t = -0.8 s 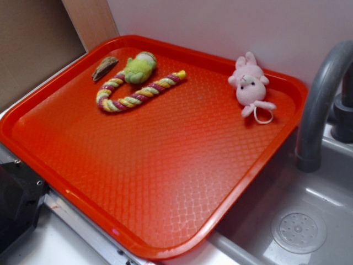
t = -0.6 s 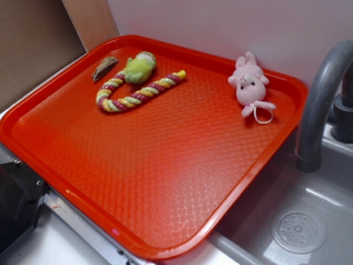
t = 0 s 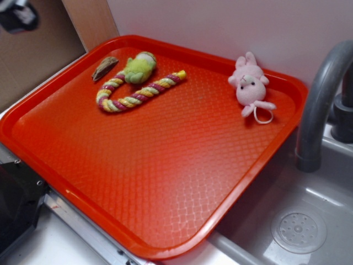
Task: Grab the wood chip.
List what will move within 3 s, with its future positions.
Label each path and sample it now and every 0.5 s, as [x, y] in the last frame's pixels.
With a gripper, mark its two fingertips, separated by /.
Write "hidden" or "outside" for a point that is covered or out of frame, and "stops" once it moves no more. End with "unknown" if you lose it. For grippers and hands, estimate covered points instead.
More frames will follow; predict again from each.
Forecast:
robot's right gripper: outside/[27, 22] [31, 48]/[69, 44] [66, 54]/[101, 53] [86, 59]/[118, 58] [94, 60]/[120, 60] [96, 62]/[114, 63] [94, 65]/[111, 67]

